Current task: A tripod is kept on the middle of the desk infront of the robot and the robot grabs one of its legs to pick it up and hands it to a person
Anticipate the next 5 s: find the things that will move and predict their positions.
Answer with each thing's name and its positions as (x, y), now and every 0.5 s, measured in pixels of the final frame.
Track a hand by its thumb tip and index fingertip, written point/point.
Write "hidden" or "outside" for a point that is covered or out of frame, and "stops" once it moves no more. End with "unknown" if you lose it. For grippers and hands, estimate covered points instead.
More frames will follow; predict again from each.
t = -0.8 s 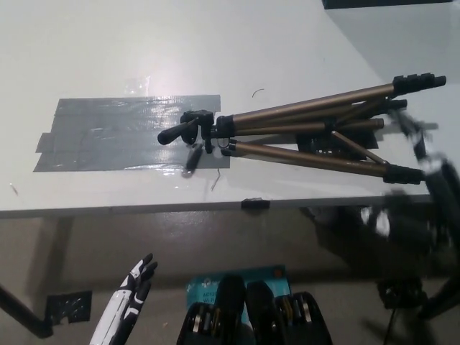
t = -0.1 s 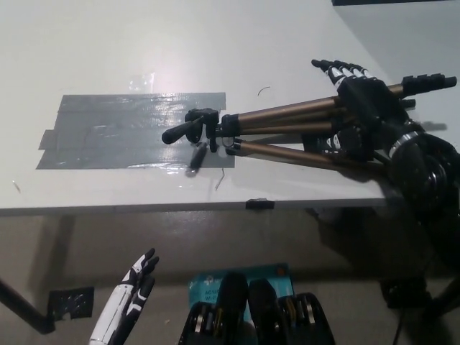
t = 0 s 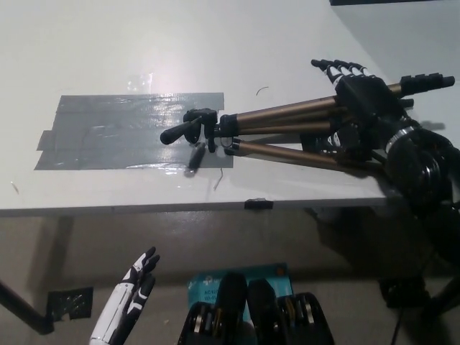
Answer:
bronze and black tripod: (310, 129) (310, 129) (310, 129) (310, 129) (310, 129) (285, 102) (258, 83) (282, 112) (273, 101) (250, 50) (219, 12)
left robot hand: (152, 276)/(154, 248) (155, 275)/(157, 245) (158, 274)/(159, 243) (160, 272)/(161, 241) (160, 272)/(161, 241) (161, 263)/(163, 232) (165, 259)/(167, 228) (169, 256)/(172, 224) (171, 257)/(174, 224) stops
right robot hand: (318, 145)/(312, 62) (330, 124)/(314, 40) (329, 119)/(311, 47) (331, 114)/(309, 58) (333, 112)/(320, 89) (317, 87)/(307, 63) (304, 55)/(291, 27) (305, 75)/(295, 45) (299, 68)/(287, 36) (288, 32)/(277, 10) (274, 40)/(267, 0)
human hand: outside outside outside outside outside outside outside (248, 19)/(270, 48) (240, 80)/(247, 100) (224, 25)/(232, 39) outside

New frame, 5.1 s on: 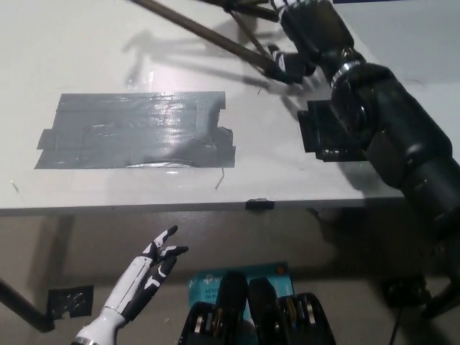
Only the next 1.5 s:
left robot hand: (174, 257)/(176, 226) (175, 257)/(177, 228) (175, 258)/(177, 230) (174, 267)/(175, 240)
right robot hand: (271, 47)/(264, 0) (287, 92)/(288, 22) (321, 184)/(335, 110) (323, 288)/(339, 211)

